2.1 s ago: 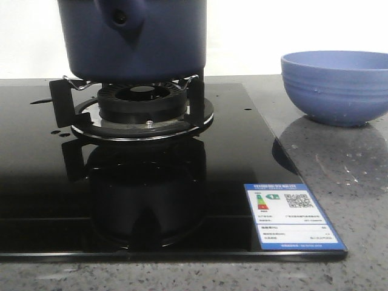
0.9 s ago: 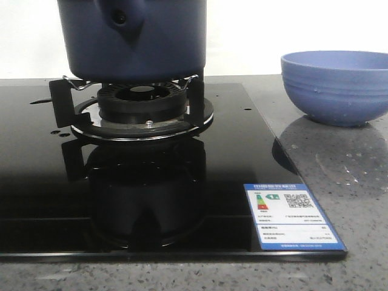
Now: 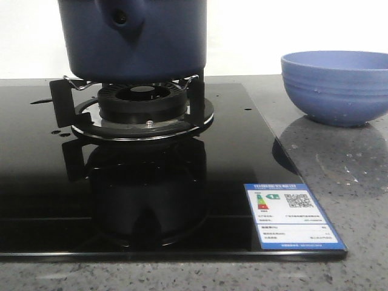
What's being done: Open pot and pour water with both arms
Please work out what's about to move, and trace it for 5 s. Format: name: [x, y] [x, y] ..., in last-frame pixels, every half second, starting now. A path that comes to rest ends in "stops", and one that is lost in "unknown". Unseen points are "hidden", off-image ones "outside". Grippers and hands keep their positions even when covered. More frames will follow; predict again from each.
light blue ribbed bowl: [339, 87] [339, 87] [339, 87] [339, 84] [339, 77] [338, 69] hidden hidden hidden hidden hidden

